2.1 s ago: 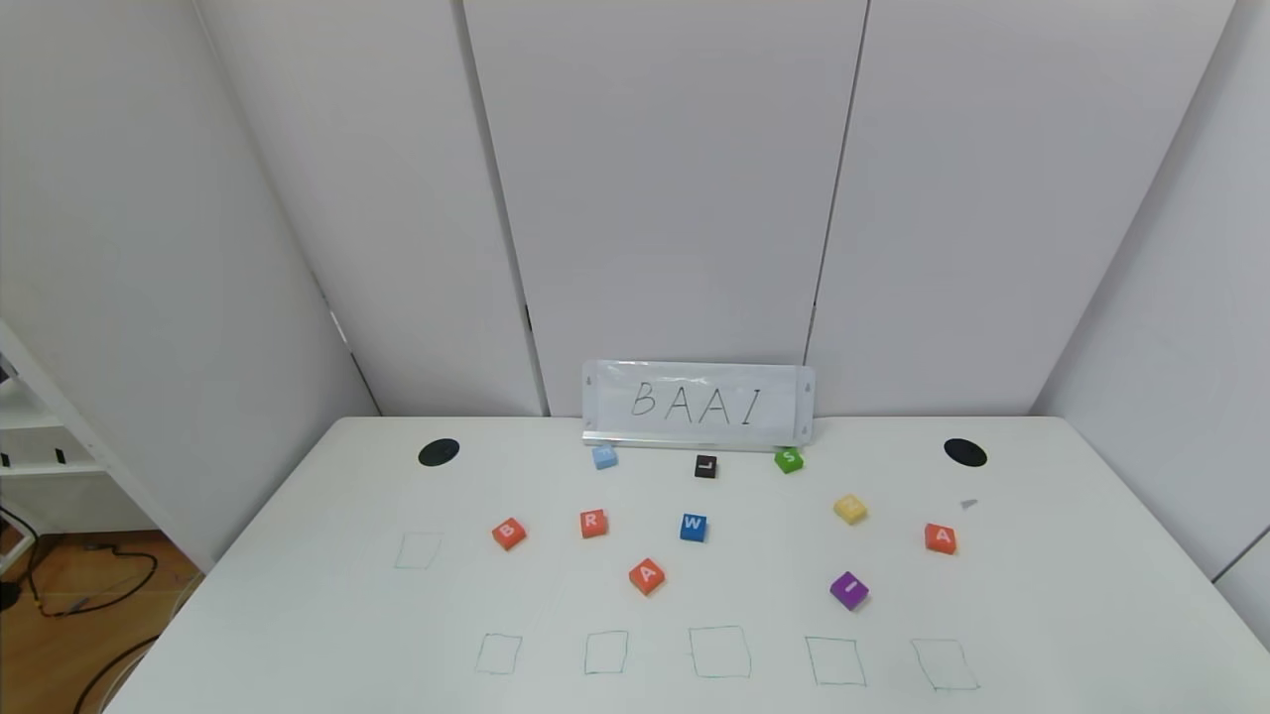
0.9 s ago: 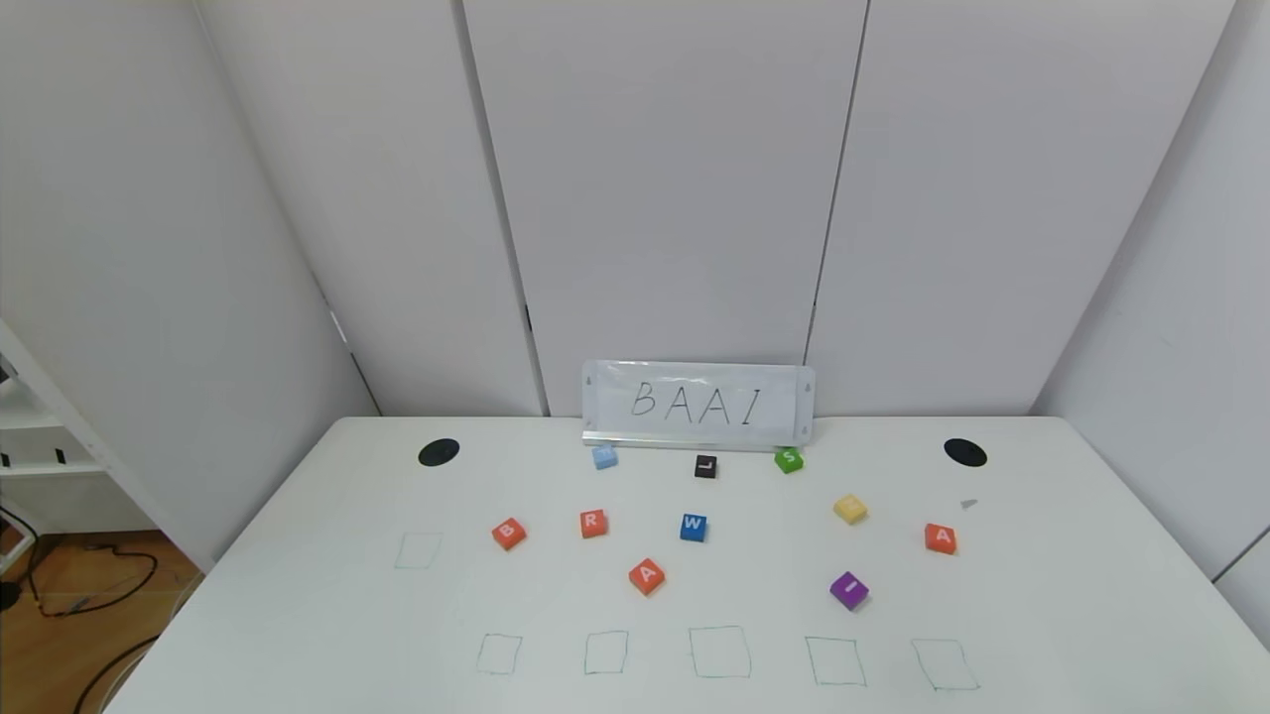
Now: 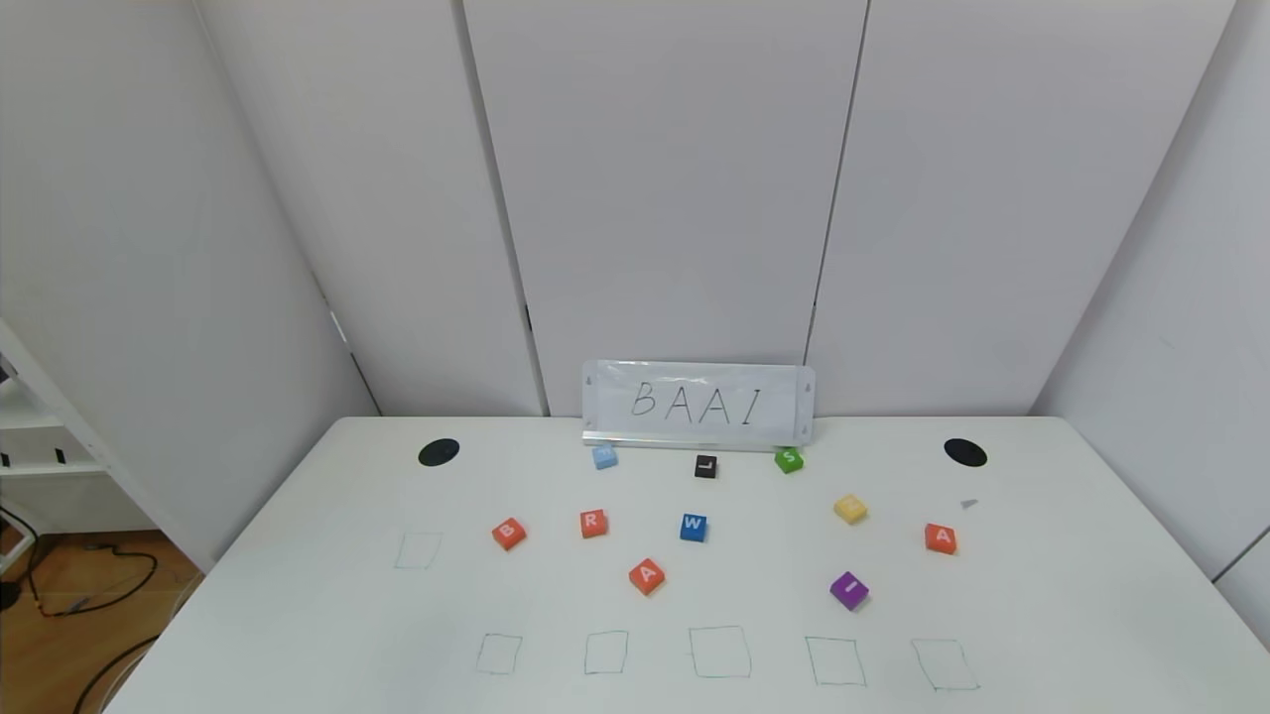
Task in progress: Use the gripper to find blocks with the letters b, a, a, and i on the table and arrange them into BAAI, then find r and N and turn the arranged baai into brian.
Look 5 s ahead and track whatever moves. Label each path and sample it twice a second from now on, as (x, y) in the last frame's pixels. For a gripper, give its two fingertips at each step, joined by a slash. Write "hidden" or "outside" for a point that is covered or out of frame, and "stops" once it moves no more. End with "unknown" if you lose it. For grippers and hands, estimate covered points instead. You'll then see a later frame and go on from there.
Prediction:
robot's left gripper: outside outside/(94, 543) (106, 426)/(257, 429) (228, 469)/(353, 473) (261, 476)/(383, 469) (266, 501)/(390, 480) (277, 514)/(406, 470) (337, 510)/(452, 461) (404, 515)/(499, 464) (440, 546)/(523, 496) (451, 561)/(528, 512)
robot's right gripper: outside outside (1165, 445)/outside (1058, 435)/(1177, 441) (1013, 465)/(1134, 468) (1009, 469)/(1131, 472) (1011, 469)/(1133, 472) (1015, 471)/(1138, 472) (1016, 471)/(1140, 471) (1007, 481)/(1129, 478) (1003, 485)/(1125, 481)

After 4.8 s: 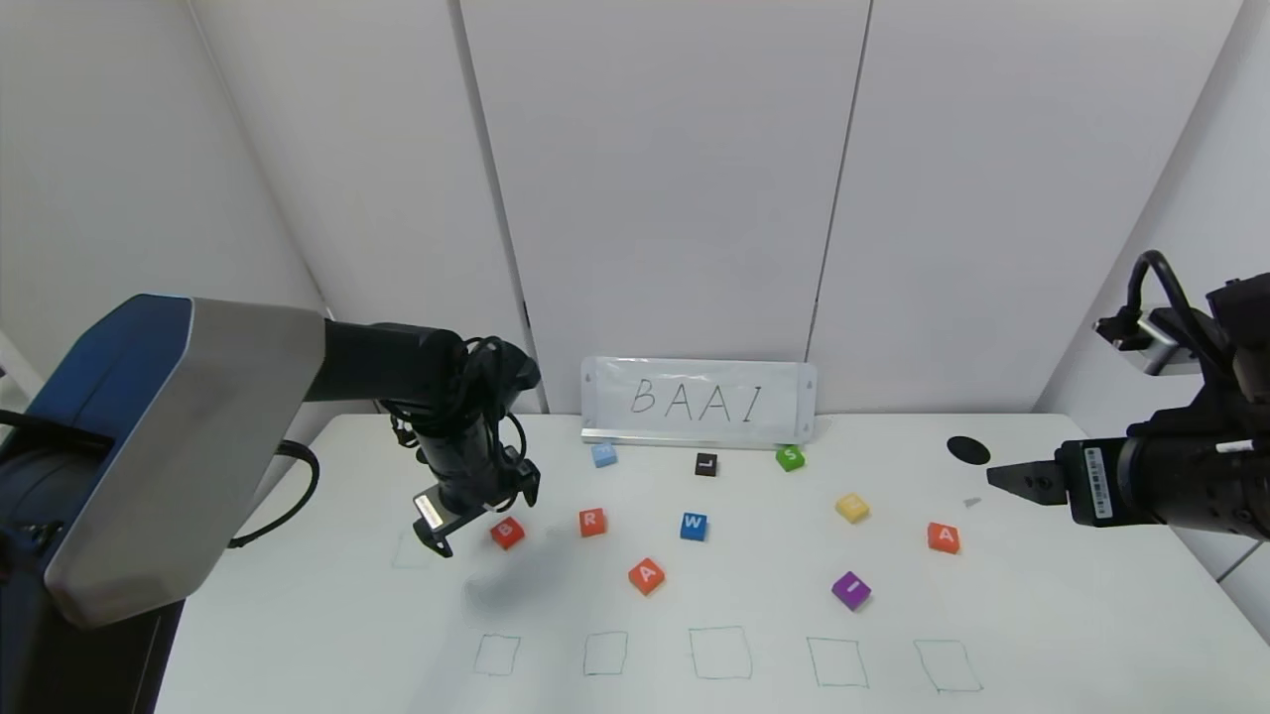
red B block: (508, 534) (508, 534) (508, 534) (508, 534) (507, 535) (501, 538) (496, 539) (496, 542) (493, 564) (490, 586) (490, 607)
robot's left gripper: (448, 554)/(527, 504) (450, 568)/(527, 520) (454, 567)/(529, 520) (458, 566)/(531, 519) (453, 564)/(526, 517) (478, 550)/(508, 532) (484, 547)/(504, 534) (481, 545)/(501, 533) (474, 562)/(497, 551) (477, 592)/(502, 587) (479, 623)/(505, 620)
robot's right gripper: (1003, 485)/(1125, 481) (1003, 486)/(1125, 482) (999, 492)/(1120, 486) (995, 496)/(1115, 490) (995, 497)/(1115, 491) (993, 502)/(1113, 494) (991, 504)/(1110, 496) (988, 508)/(1107, 499) stops

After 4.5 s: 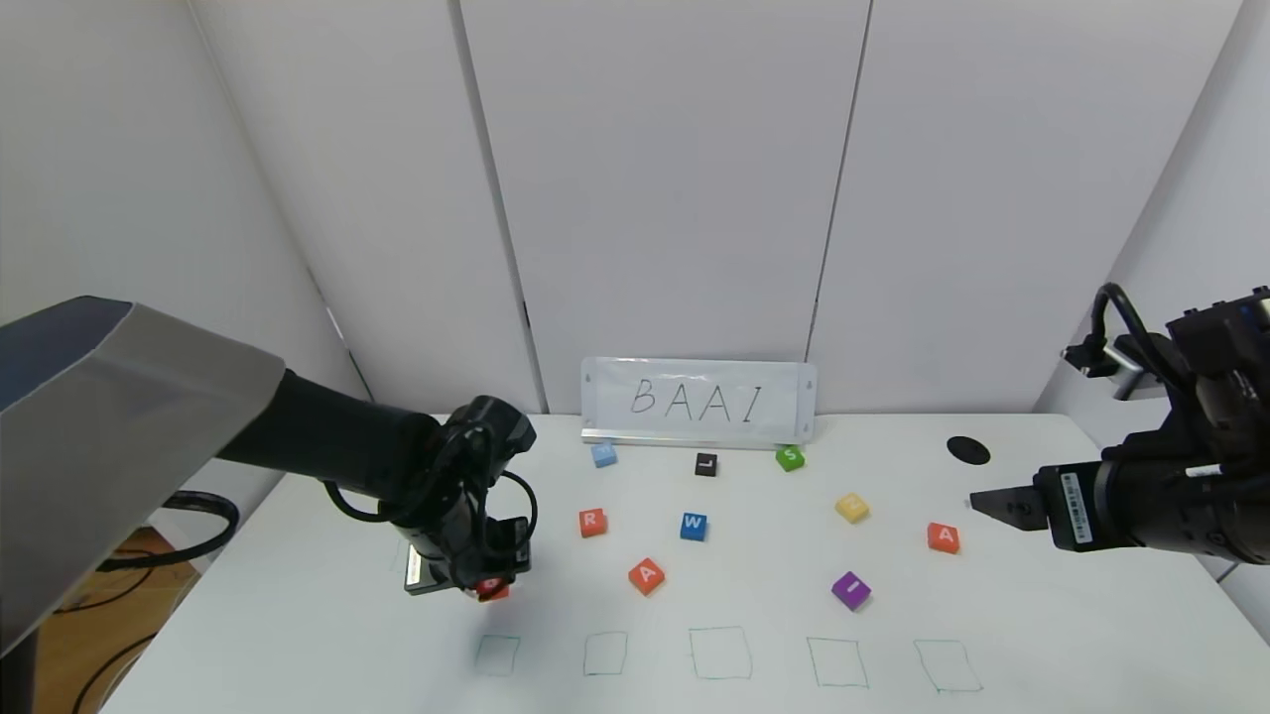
red B block: (490, 585) (490, 606) (490, 627) (490, 647) stops
robot's left gripper: (477, 589)/(502, 583) (479, 620)/(505, 618) (476, 645)/(502, 644) (477, 648)/(503, 646) (479, 657)/(505, 656) (479, 662)/(505, 662) (465, 660)/(517, 658) (459, 634)/(539, 630) (485, 602)/(578, 586) (533, 593)/(626, 554) (559, 596)/(649, 559)
robot's right gripper: (986, 510)/(1104, 501) (985, 512)/(1103, 503) (985, 512)/(1103, 503) (984, 514)/(1102, 504) (983, 518)/(1100, 508) (982, 518)/(1099, 508) (980, 521)/(1097, 510) (978, 524)/(1094, 514) (974, 528)/(1089, 517) (949, 527)/(1059, 514) (945, 536)/(1056, 521)

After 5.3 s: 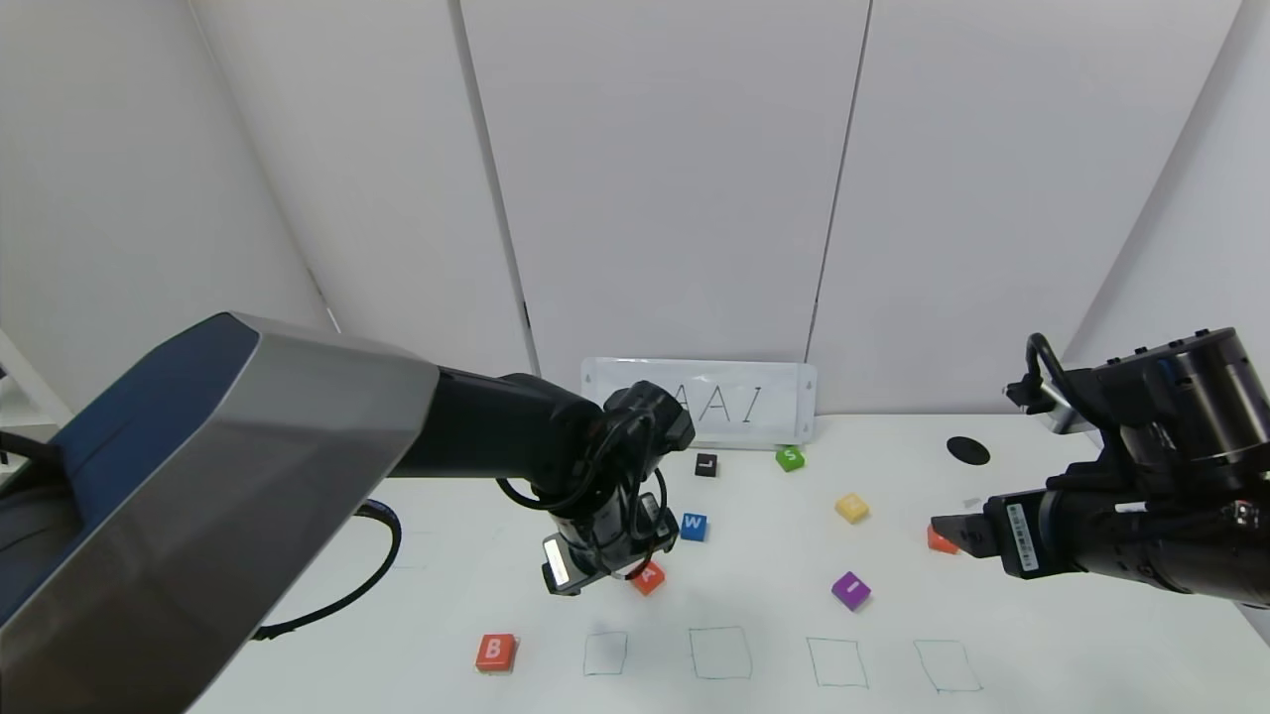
orange-red A block: (647, 577) hidden hidden hidden (647, 577) (642, 582) (635, 587) (628, 591) (615, 601) (602, 611) (598, 642)
robot's left gripper: (578, 592)/(662, 550) (602, 609)/(675, 549) (609, 617)/(676, 556) (608, 618)/(673, 559) (603, 615)/(666, 556) (615, 601)/(651, 568) (626, 594)/(643, 578) (616, 597)/(635, 583) (602, 589)/(626, 582) (586, 610)/(612, 607) (586, 641)/(612, 640)

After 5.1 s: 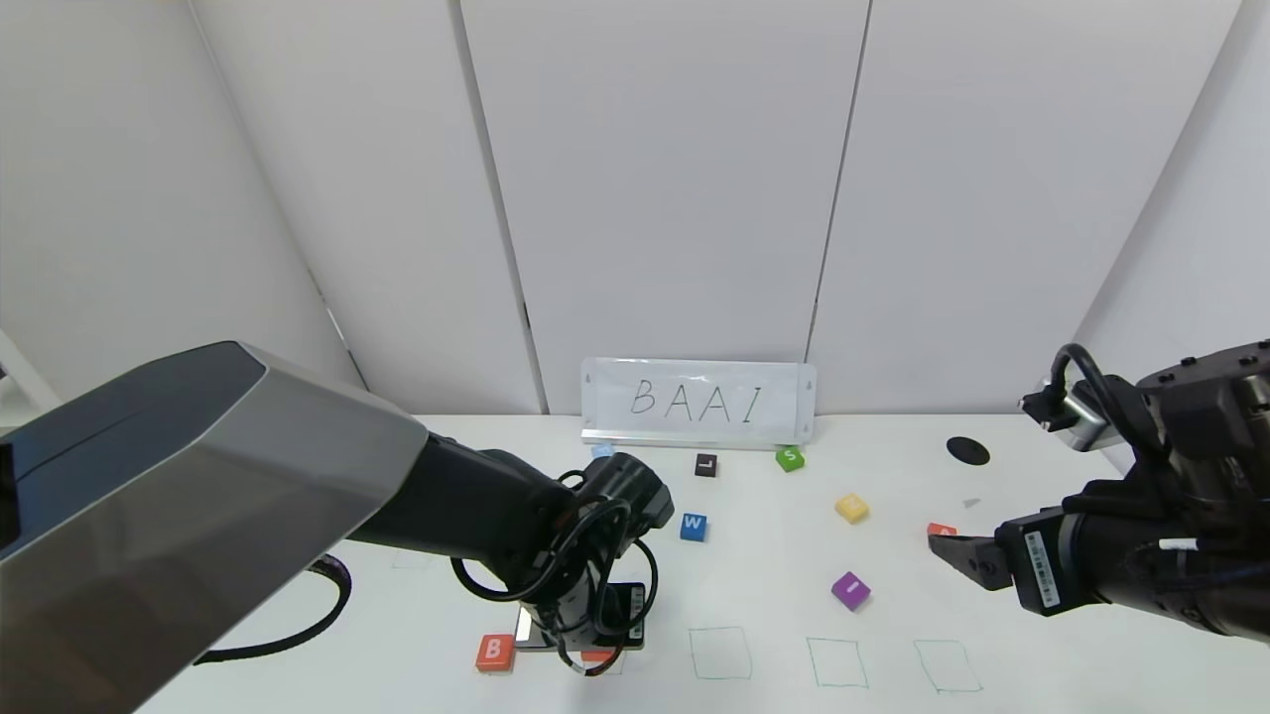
robot's left gripper: (585, 645)/(611, 644) (583, 658)/(608, 658) (585, 659)/(611, 659) (598, 656)/(623, 656) (595, 657)/(620, 657) (592, 660)/(617, 660) (578, 658)/(632, 658) (573, 613)/(654, 612) (558, 541)/(646, 545) (487, 490)/(582, 497) (442, 464)/(538, 473)
robot's right gripper: (944, 552)/(1056, 527) (942, 553)/(1054, 527) (942, 554)/(1054, 528) (943, 554)/(1054, 527) (942, 555)/(1053, 529) (940, 558)/(1051, 531) (939, 558)/(1050, 531) (938, 558)/(1048, 531) (939, 551)/(1050, 526) (968, 526)/(1082, 521) (968, 519)/(1079, 530)

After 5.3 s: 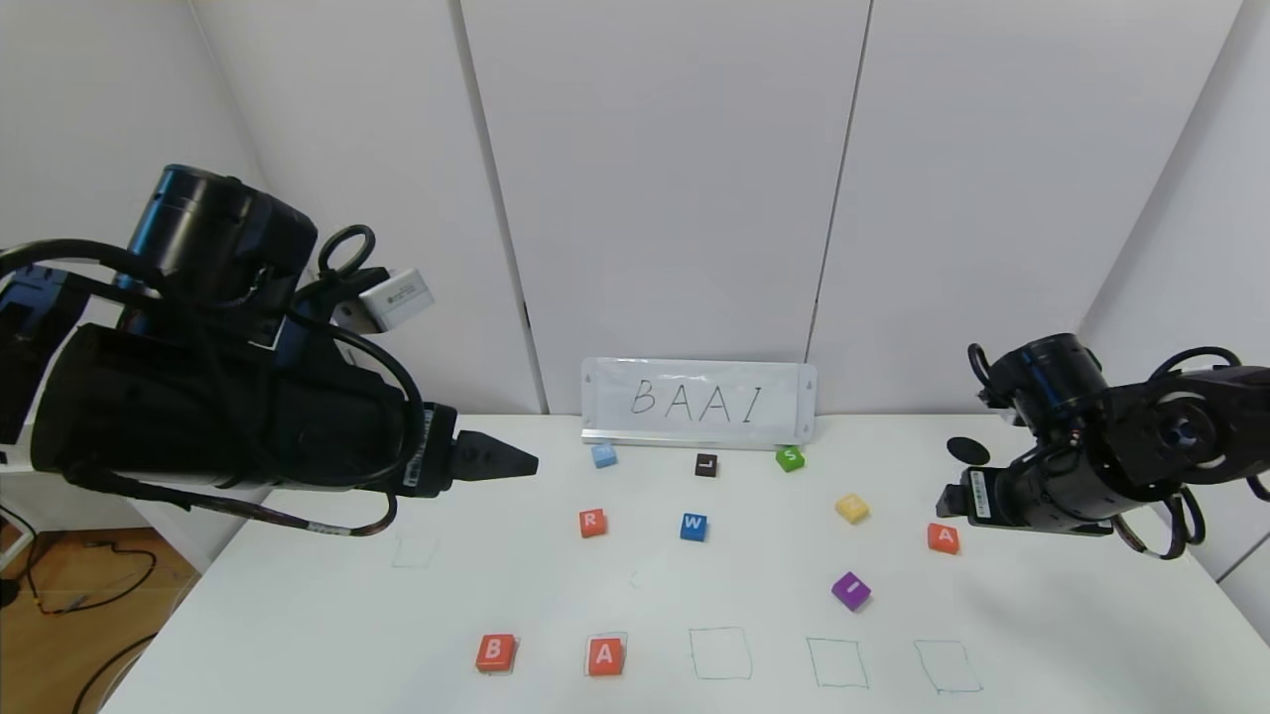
orange-red A block: (943, 537) (943, 537) (943, 537) (943, 537) (943, 537) (943, 537) (943, 537) (941, 537) (925, 538) (905, 539) (893, 539)
robot's right gripper: (952, 521)/(1057, 533) (929, 523)/(1023, 538) (918, 524)/(1006, 541) (912, 528)/(997, 545) (907, 531)/(991, 548) (904, 532)/(987, 550) (916, 534)/(973, 547) (932, 538)/(957, 544) (933, 536)/(957, 541) (922, 532)/(948, 536) (855, 534)/(881, 535)

